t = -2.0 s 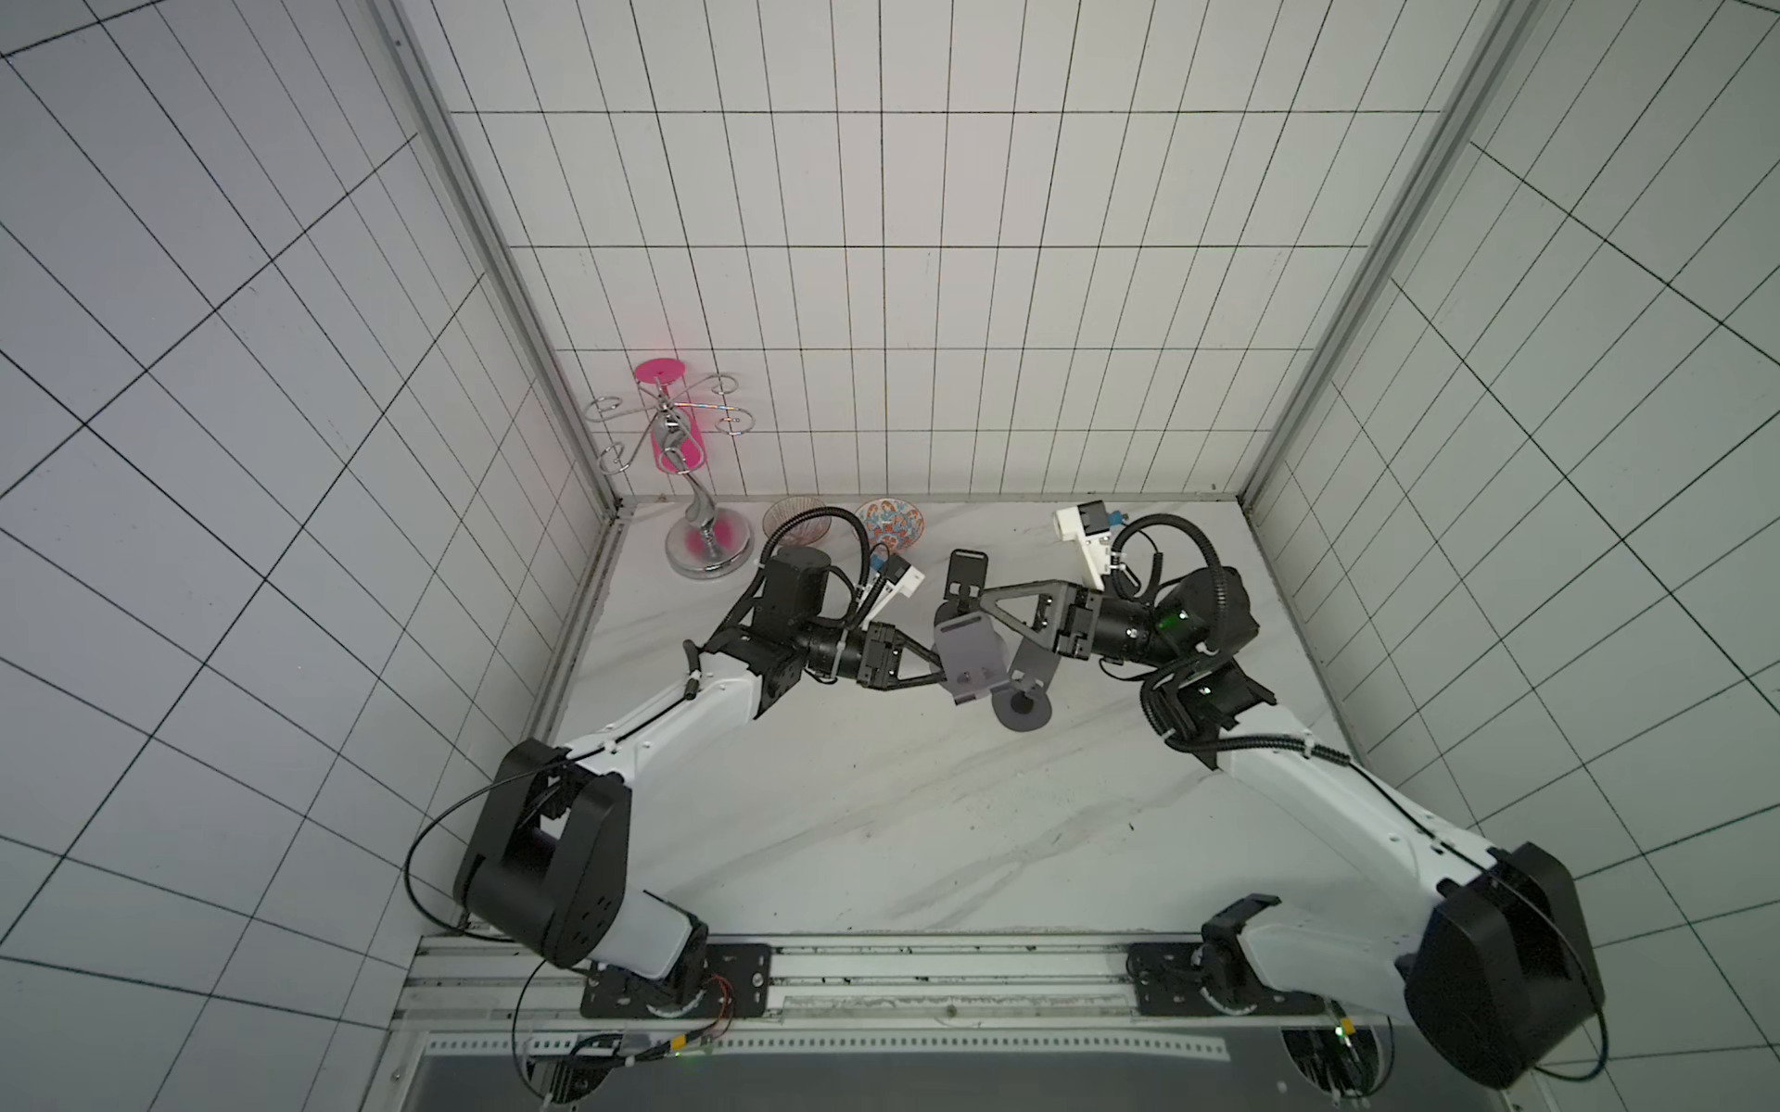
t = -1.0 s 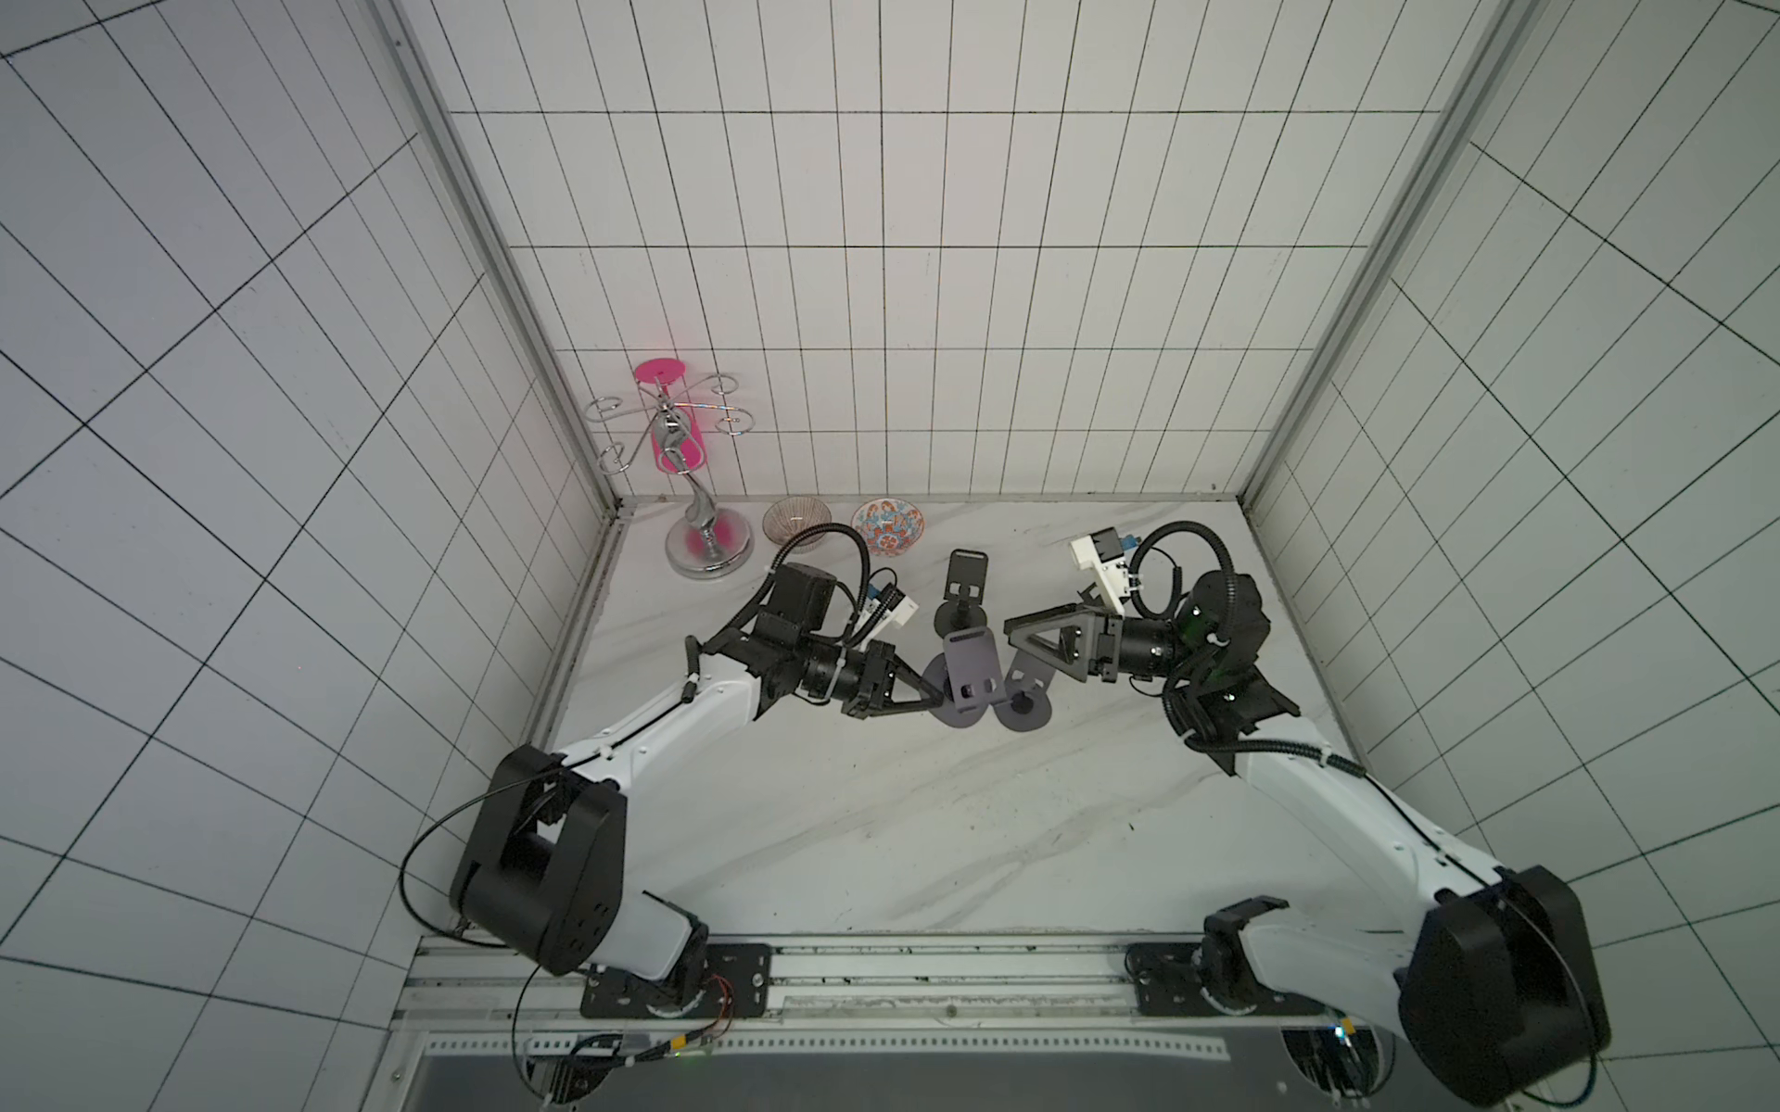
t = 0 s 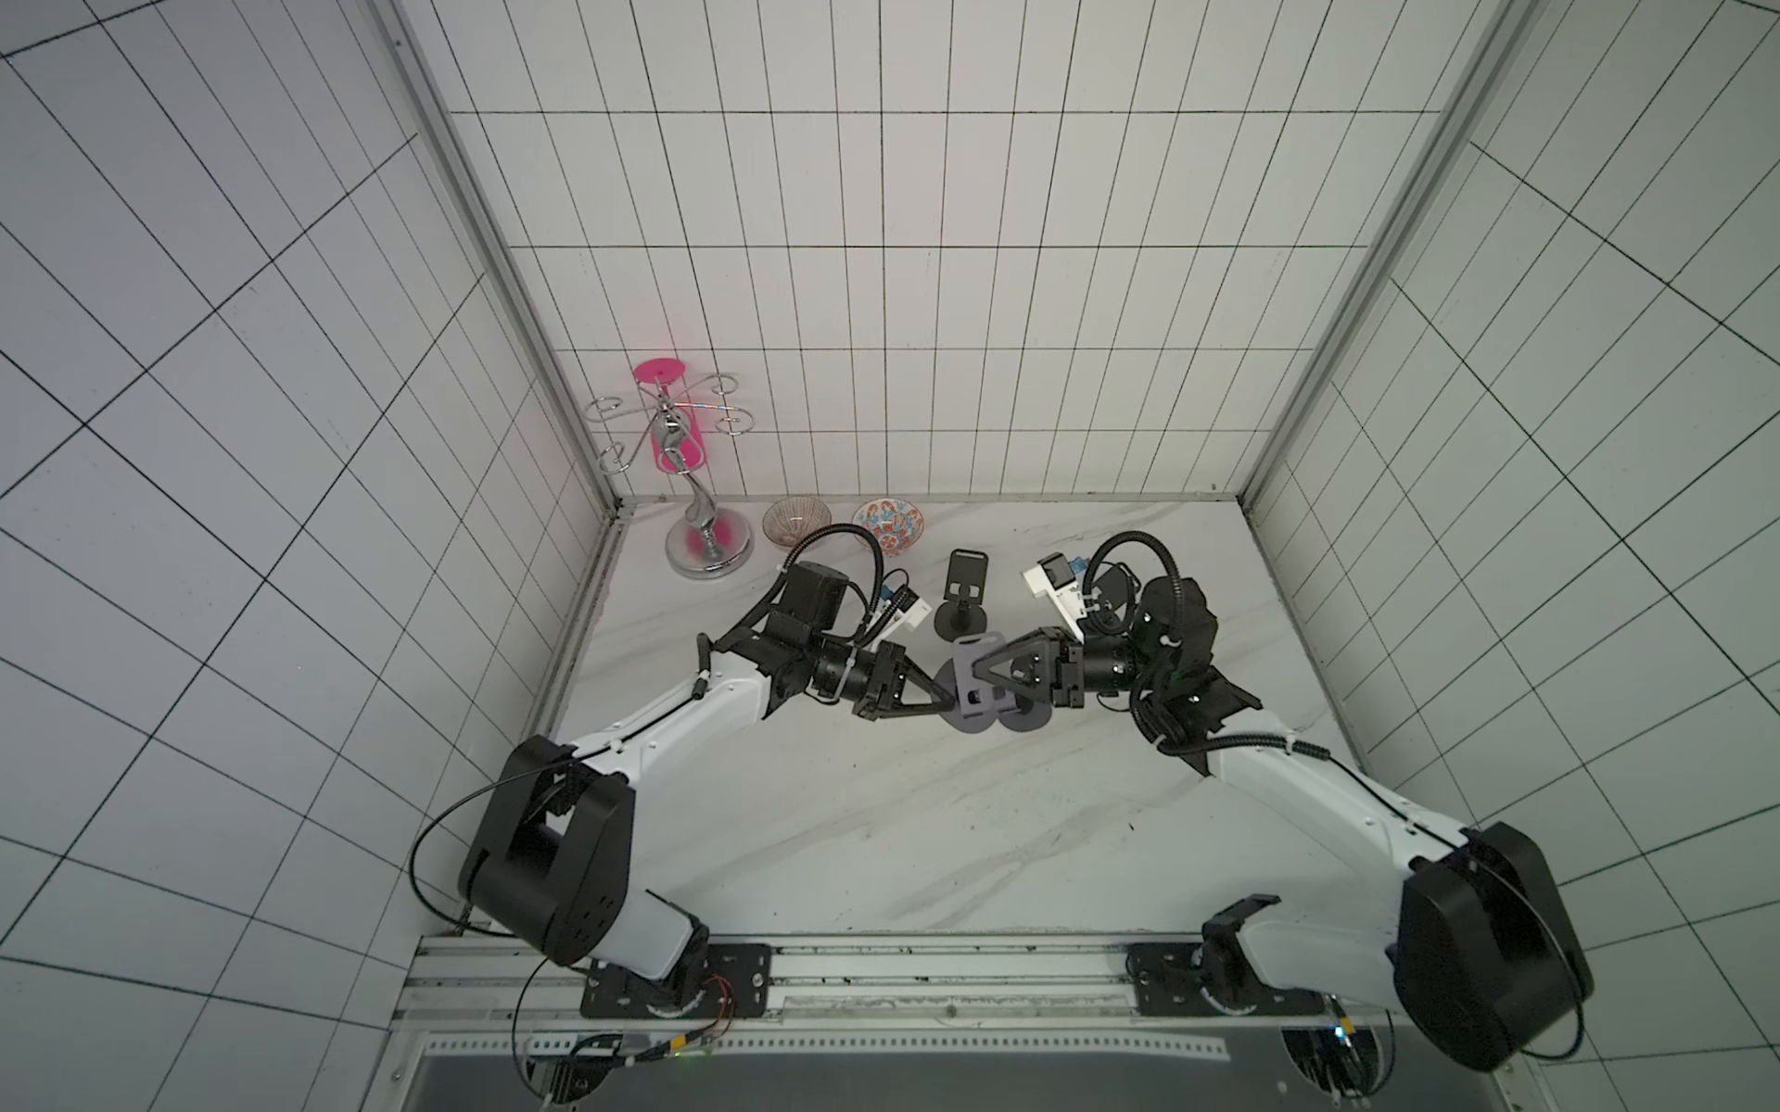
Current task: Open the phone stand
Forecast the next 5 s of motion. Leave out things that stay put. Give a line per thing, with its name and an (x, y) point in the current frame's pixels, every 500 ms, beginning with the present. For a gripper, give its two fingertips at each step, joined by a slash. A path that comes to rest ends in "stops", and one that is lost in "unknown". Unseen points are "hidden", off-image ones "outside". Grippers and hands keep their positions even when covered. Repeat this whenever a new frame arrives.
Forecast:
gray folding phone stand: (973, 684) (976, 681) (974, 678) (968, 658) (960, 643) (956, 640) (954, 642) stops
robot's left gripper: (952, 705)/(953, 705) (958, 698)/(958, 698) (956, 703)/(956, 703) (952, 685)/(952, 685) (947, 674)/(952, 668) (947, 655)/(947, 655) (948, 667)/(948, 666) (944, 679)/(944, 679) stops
robot's right gripper: (973, 670)/(972, 667) (976, 668)/(975, 668) (972, 661)/(972, 661) (966, 643)/(966, 643) (961, 633)/(961, 633) (950, 615)/(949, 614) (950, 634)/(950, 633) (945, 641)/(946, 640) (943, 641)/(944, 641) (943, 637)/(943, 637) (940, 627)/(940, 627)

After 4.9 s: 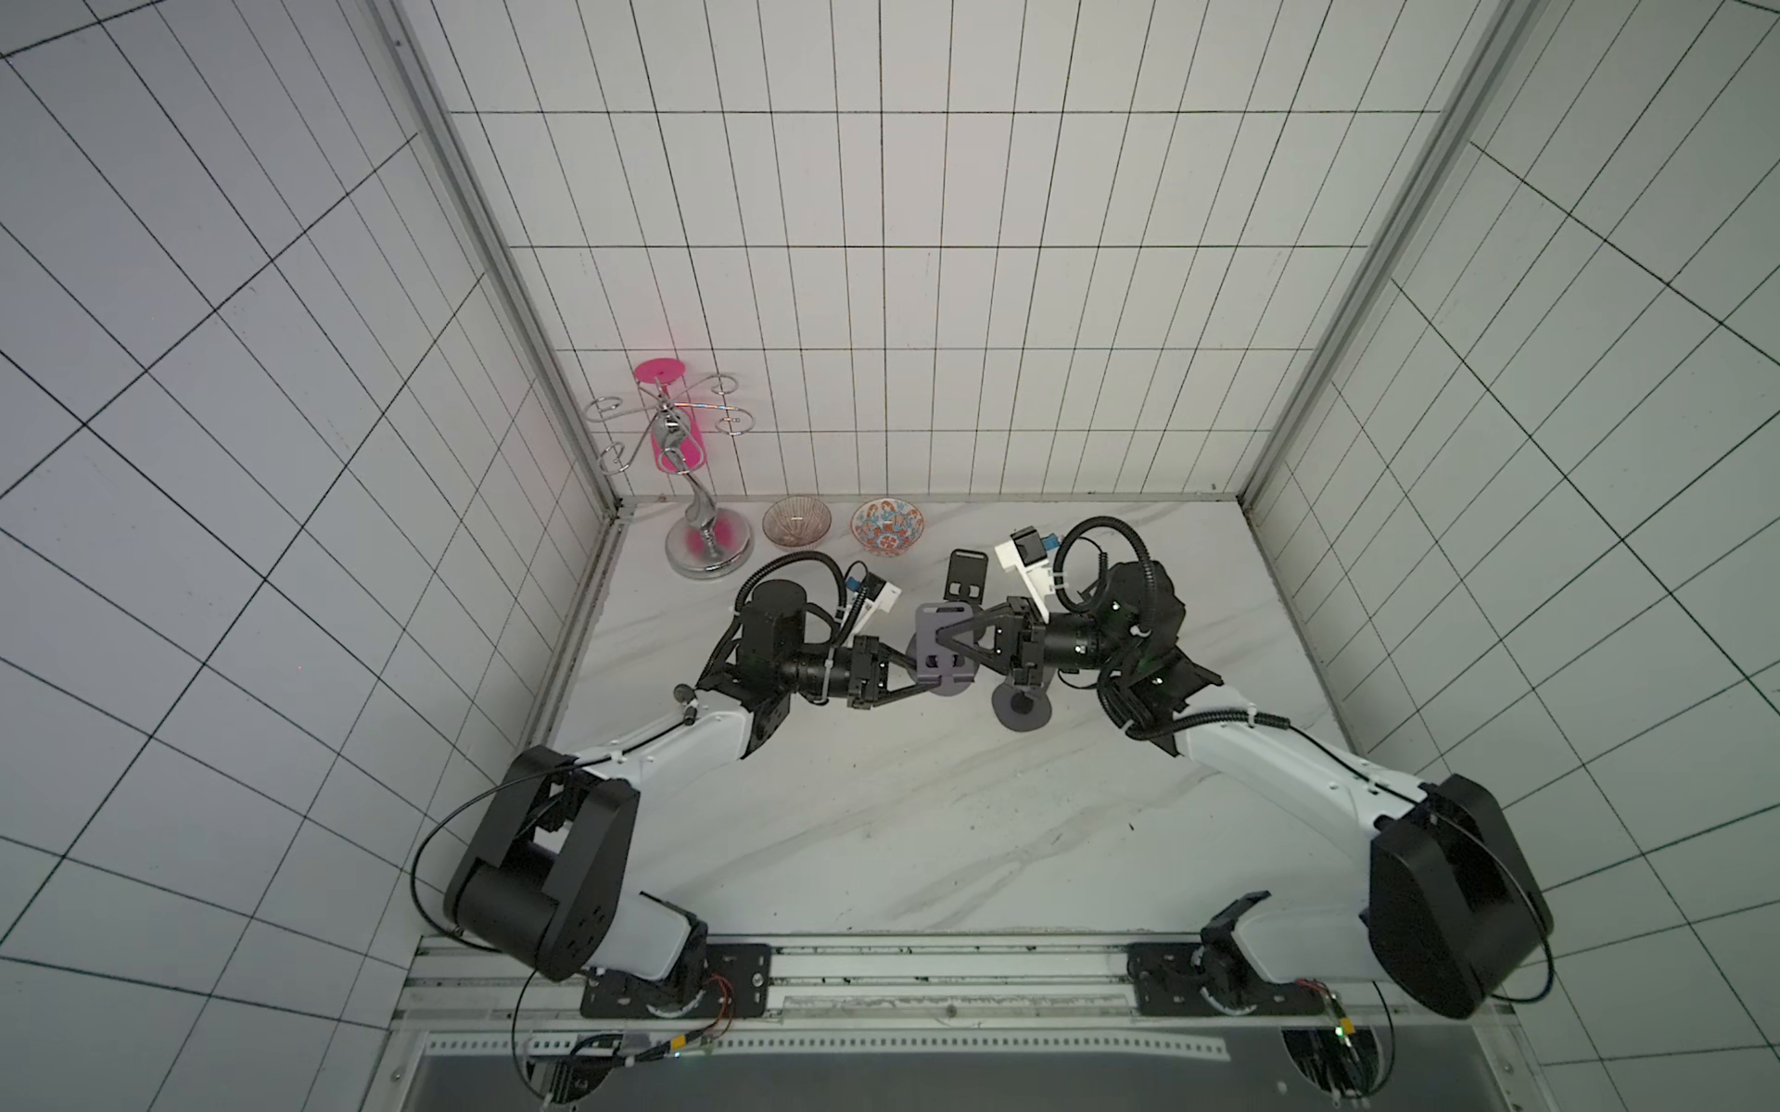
robot's right gripper: (941, 629)/(941, 628) (940, 623)/(939, 622) (945, 611)/(945, 610) (962, 600)/(961, 580) (983, 585)/(985, 569) (957, 614)/(955, 604) (955, 618)/(955, 617) (958, 621)/(958, 620) (952, 617)/(952, 616) (951, 604)/(950, 604) (951, 602)/(951, 601)

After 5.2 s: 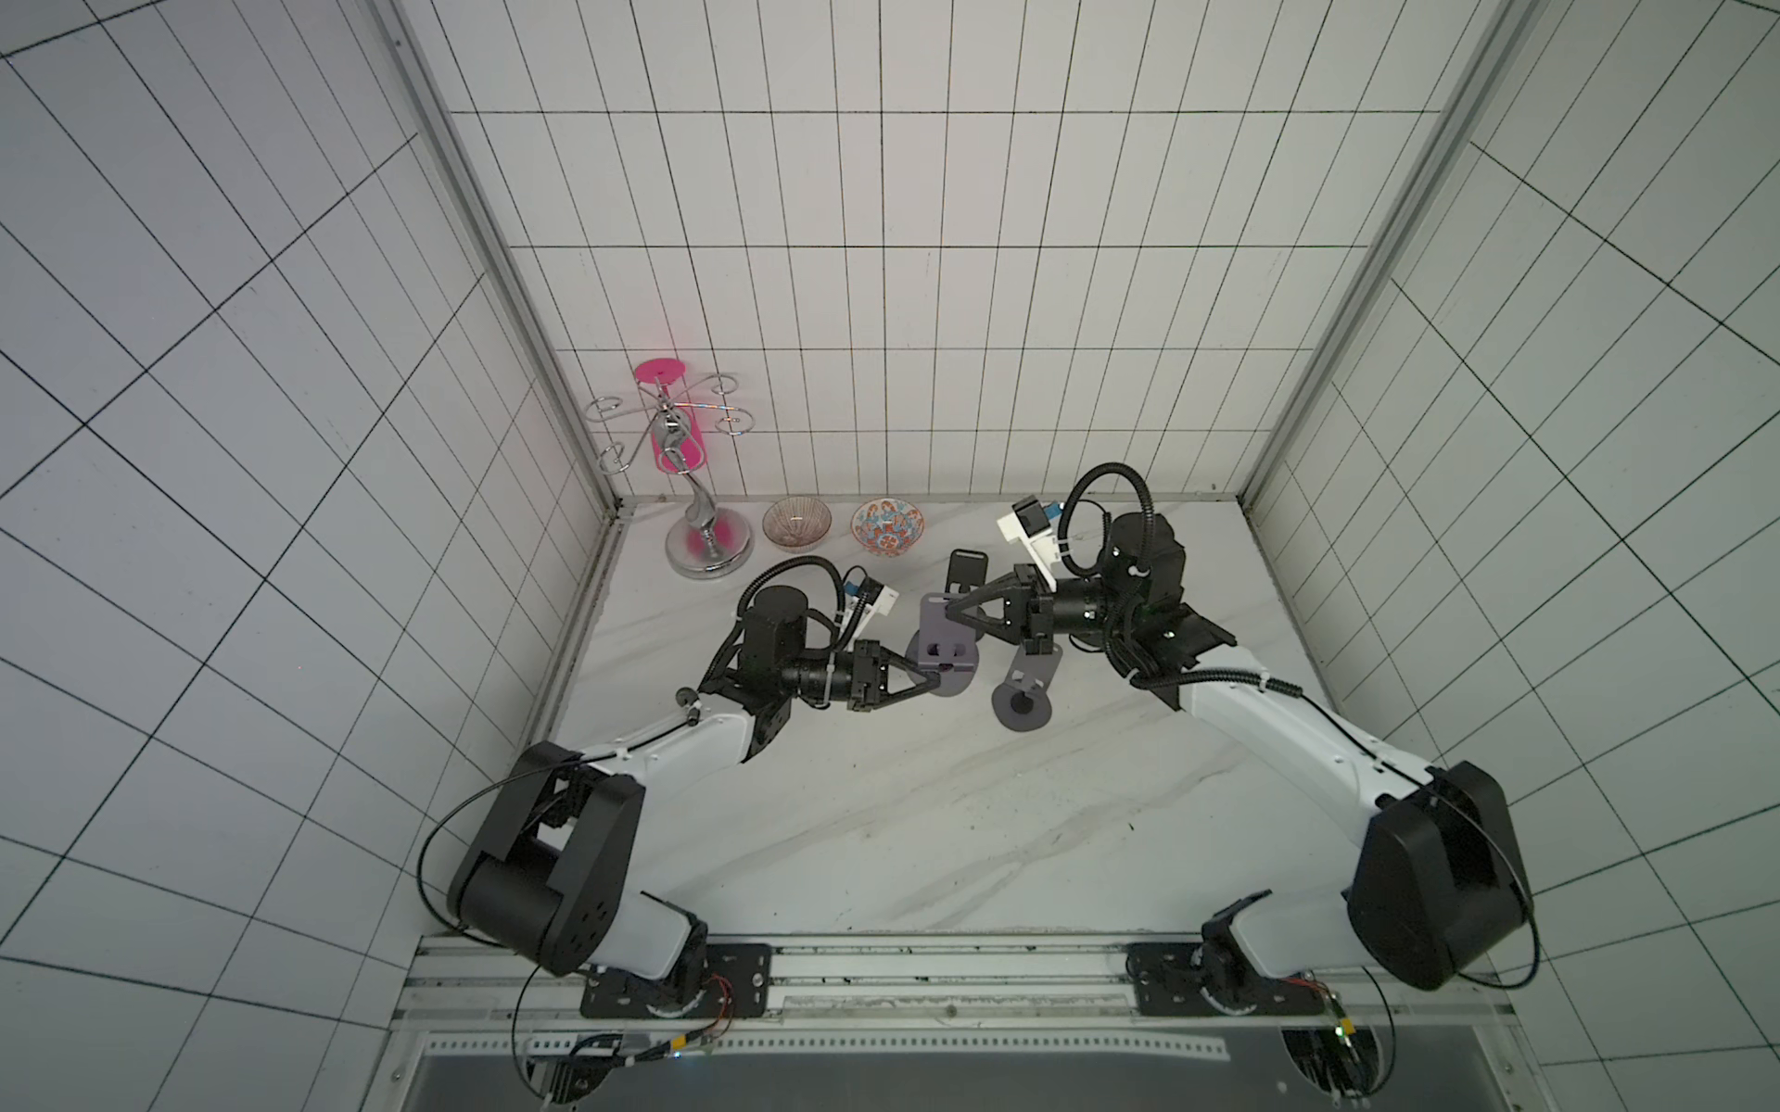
gray folding phone stand: (943, 645) (943, 628) (943, 612) (897, 689) (878, 686) stops
robot's left gripper: (938, 686)/(938, 686) (928, 664)/(928, 663) (861, 655)/(864, 642) (835, 654)/(843, 640) (837, 667)/(845, 652) (837, 664)/(845, 650) (836, 667)/(847, 650) (908, 701)/(917, 699) (989, 758)/(992, 758) (1001, 743)/(1007, 743) (881, 654)/(928, 654)
robot's right gripper: (951, 603)/(951, 602) (955, 595)/(955, 594) (954, 581)/(954, 580) (887, 654)/(887, 653) (870, 655)/(870, 655) (866, 647)/(868, 645) (880, 628)/(887, 622) (949, 599)/(976, 568) (1018, 645)/(1062, 633) (1042, 631)/(1083, 627) (1086, 636)/(1148, 640)

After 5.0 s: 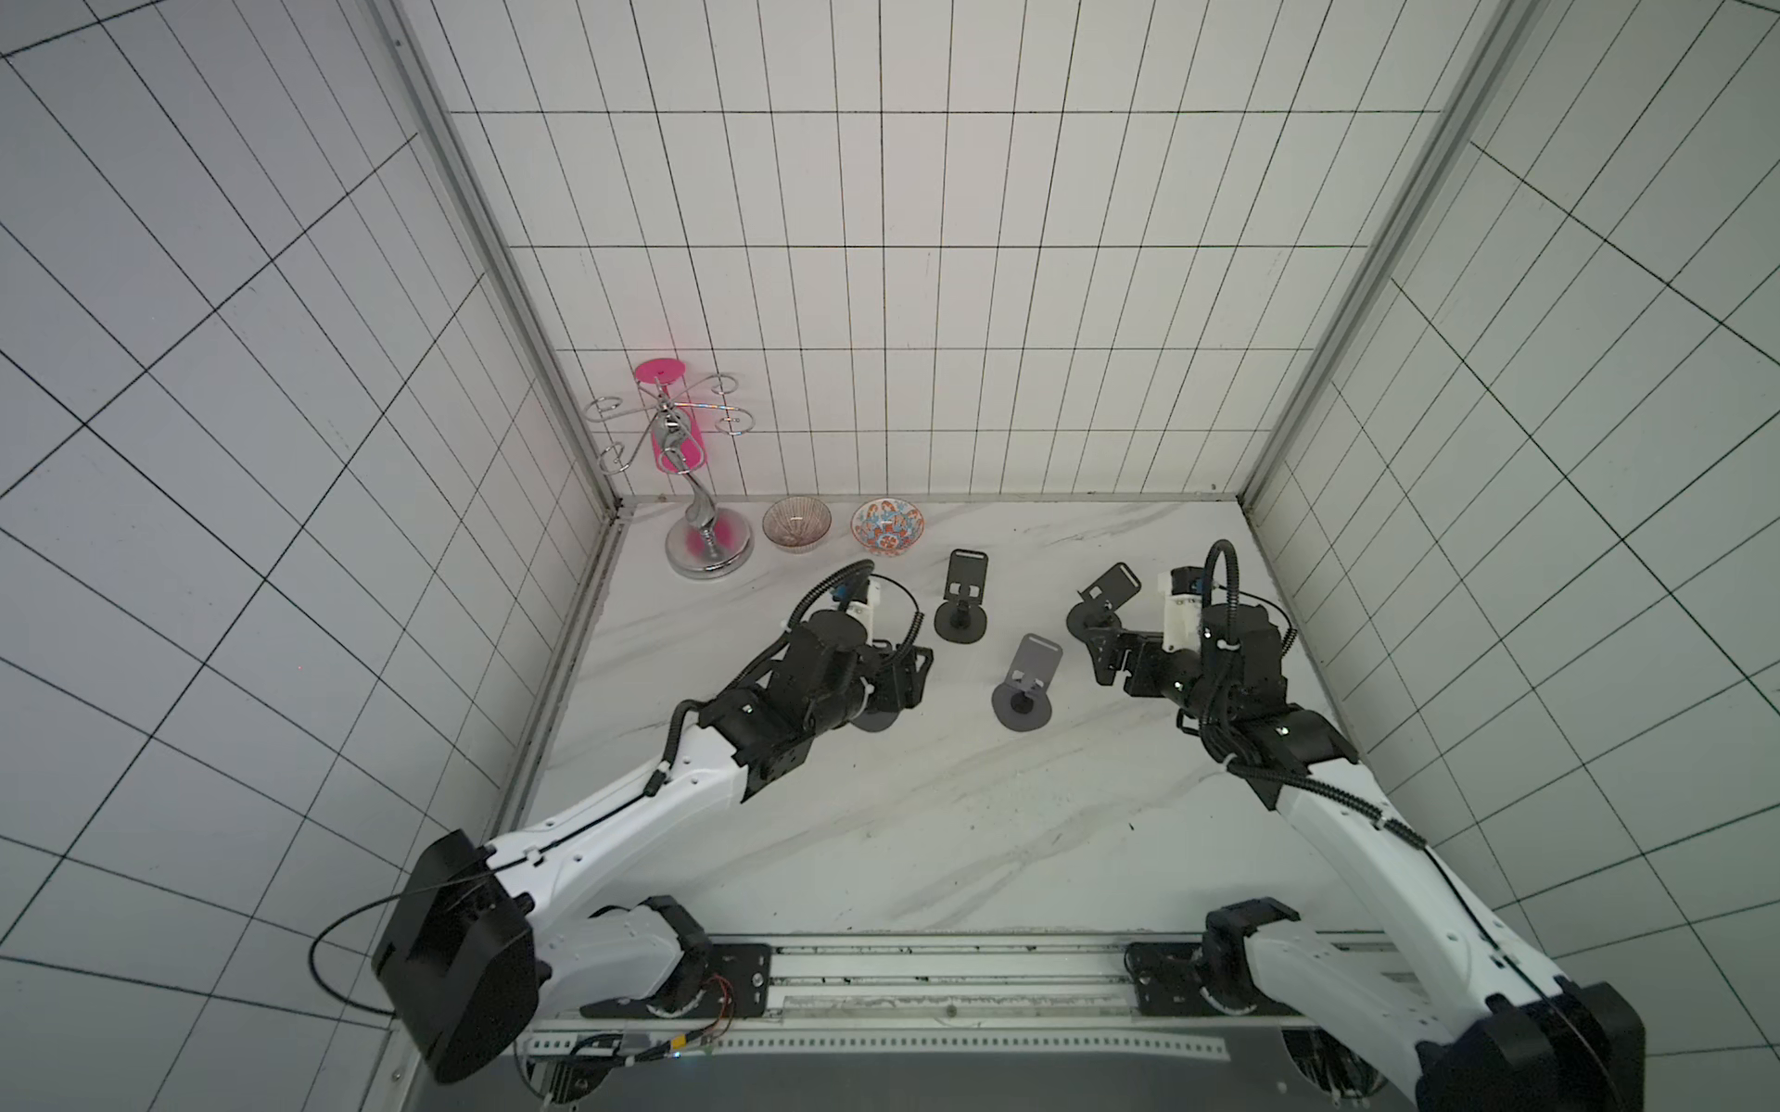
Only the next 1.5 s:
robot's left gripper: (882, 654)/(928, 655) (689, 647)/(756, 636) (704, 635)/(769, 636) (695, 630)/(760, 627)
robot's right gripper: (1085, 636)/(1148, 640) (1110, 643)/(1182, 644) (1156, 654)/(1226, 667) (1134, 646)/(1199, 653)

